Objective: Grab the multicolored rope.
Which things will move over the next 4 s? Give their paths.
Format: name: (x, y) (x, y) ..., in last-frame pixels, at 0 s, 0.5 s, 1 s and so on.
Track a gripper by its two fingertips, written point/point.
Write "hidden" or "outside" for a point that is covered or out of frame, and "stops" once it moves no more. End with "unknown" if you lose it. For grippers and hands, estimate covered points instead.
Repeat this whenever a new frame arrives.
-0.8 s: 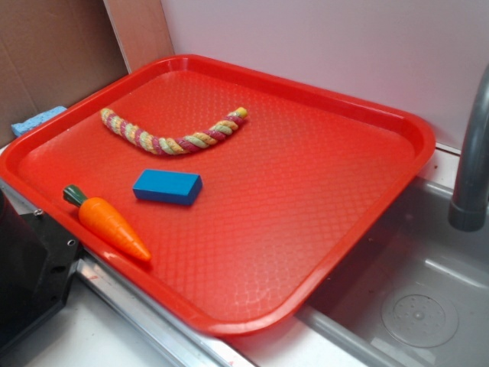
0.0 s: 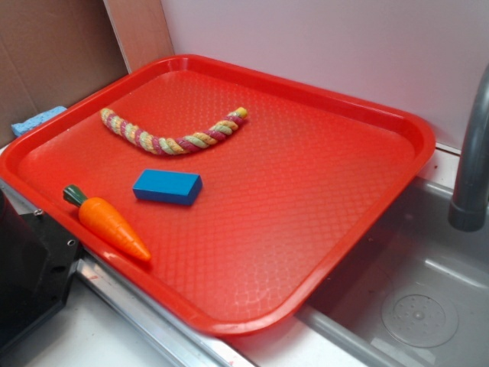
multicolored rope: (173, 144) (173, 144) (173, 144) (173, 144) (182, 141) (181, 143) (169, 134) (138, 95) (119, 72)
robot's right gripper: outside (26, 34)/(95, 13) (80, 91)/(136, 67) (111, 138)/(157, 113) (130, 145)/(158, 130) (135, 144)/(154, 134) (130, 111)/(152, 104) (143, 44)/(167, 41) outside

